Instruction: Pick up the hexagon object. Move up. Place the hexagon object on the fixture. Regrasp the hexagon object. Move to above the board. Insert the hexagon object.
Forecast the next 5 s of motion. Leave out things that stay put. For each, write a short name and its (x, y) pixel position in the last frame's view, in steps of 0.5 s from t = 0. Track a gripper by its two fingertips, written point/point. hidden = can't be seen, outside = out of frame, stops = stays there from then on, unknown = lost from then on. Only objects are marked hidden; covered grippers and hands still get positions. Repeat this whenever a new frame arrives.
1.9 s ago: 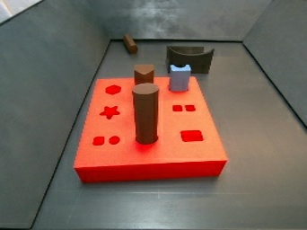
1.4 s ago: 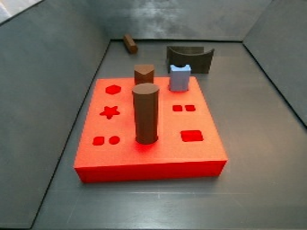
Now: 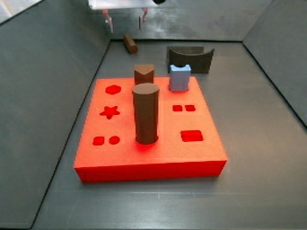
brown hexagon peg: (130, 44) (130, 44) (134, 44) (136, 44) (136, 44) (136, 34) (136, 22) (137, 8) (141, 3) (152, 9) (166, 19)
gripper: (141, 31)/(116, 33) (149, 41)/(126, 43) (151, 50)/(129, 52) (143, 50)/(133, 51) (144, 51)/(133, 52) (143, 43)/(133, 44) (144, 28)/(133, 29) (143, 10)/(131, 11) outside (162, 18)/(148, 19) (175, 31)/(160, 33)

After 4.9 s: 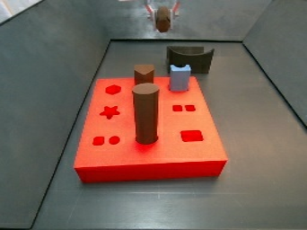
brown hexagon peg: (163, 19) (176, 18) (190, 9) (193, 4) (191, 13) (190, 31) (189, 46) (189, 49) stops
gripper: (172, 29)/(157, 30) (183, 36)/(168, 37) (202, 7)/(187, 8) (203, 6)/(188, 7) (203, 10)/(188, 11) (199, 38)/(186, 38) (199, 53)/(186, 53) (206, 54)/(178, 53) (212, 33)/(181, 32) (217, 13)/(184, 12) (221, 2)/outside

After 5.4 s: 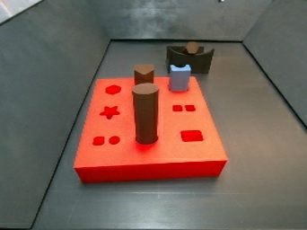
gripper: (219, 3)/outside (218, 2)/outside outside outside outside outside (207, 11)/(175, 10) (204, 32)/(174, 32) (202, 48)/(174, 48) (202, 51)/(175, 52) (194, 43)/(181, 43)

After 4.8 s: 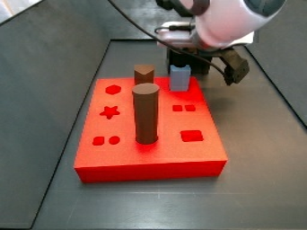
brown hexagon peg: hidden (186, 32) (184, 11) hidden hidden hidden hidden hidden hidden hidden (131, 12)
gripper: (195, 49)/(182, 49) (193, 33)/(180, 32) (192, 12)/(178, 11) outside outside outside outside outside outside outside outside

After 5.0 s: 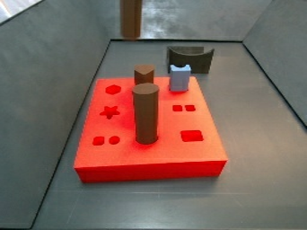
brown hexagon peg: (131, 12) (125, 30) (107, 58) (102, 66) (107, 67) (109, 67) (109, 69) stops
tall brown oval peg: (146, 115) (146, 115) (146, 115) (146, 115) (146, 115) (146, 115) (148, 116) (149, 117) (148, 116) (148, 114) (152, 110)
gripper: outside (138, 27)/(117, 25) (118, 55)/(100, 54) (111, 64)/(93, 64) (119, 63)/(102, 63) (119, 66)/(102, 64) (120, 64)/(103, 62) (121, 69)/(104, 67) (119, 69)/(102, 68) (120, 69)/(103, 68) (122, 69)/(104, 69)

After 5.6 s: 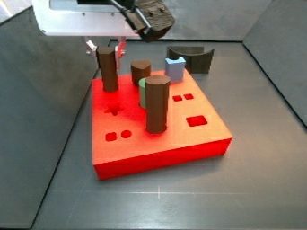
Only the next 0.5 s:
tall brown oval peg: (157, 106) (164, 105)

